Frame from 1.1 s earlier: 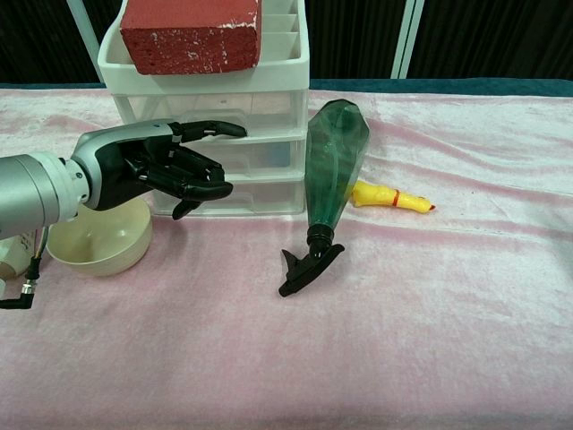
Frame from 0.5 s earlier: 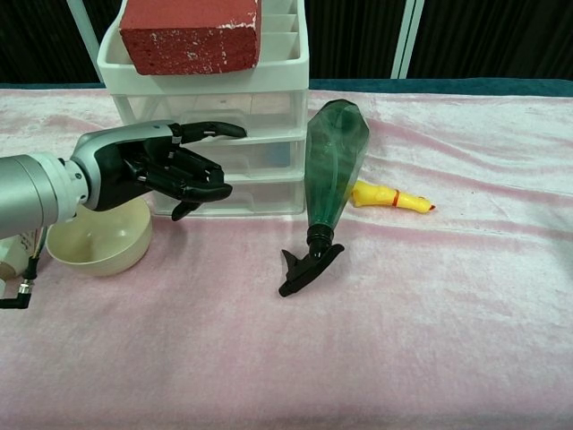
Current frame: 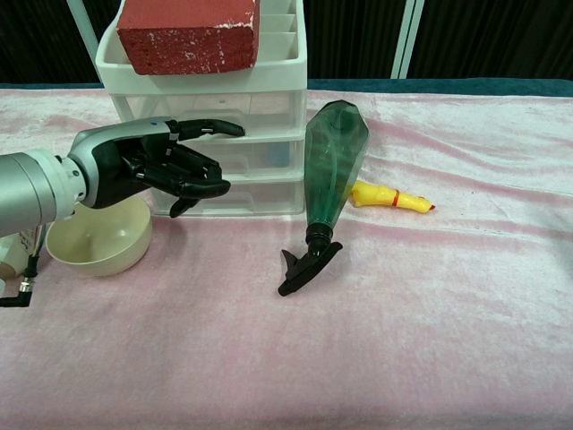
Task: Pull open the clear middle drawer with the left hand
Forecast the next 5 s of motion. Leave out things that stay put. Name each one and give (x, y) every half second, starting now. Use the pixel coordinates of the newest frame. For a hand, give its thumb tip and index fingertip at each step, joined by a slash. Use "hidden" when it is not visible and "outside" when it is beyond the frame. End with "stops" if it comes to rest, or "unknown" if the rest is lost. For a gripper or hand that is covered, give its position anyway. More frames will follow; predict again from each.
clear plastic drawer: (213, 111) (213, 111) (213, 111) (213, 112) (214, 114) (215, 121) (218, 130) (217, 139) (218, 148) (220, 153) (220, 153)
left robot hand: (229, 185)/(244, 133) (228, 184)/(242, 133) (230, 183)/(244, 132) (233, 191)/(246, 132) (234, 203)/(248, 135) (233, 220)/(251, 146) (232, 241)/(256, 159) (227, 260)/(258, 171) (222, 283)/(262, 187) (220, 306)/(269, 205) (187, 331)/(253, 218)

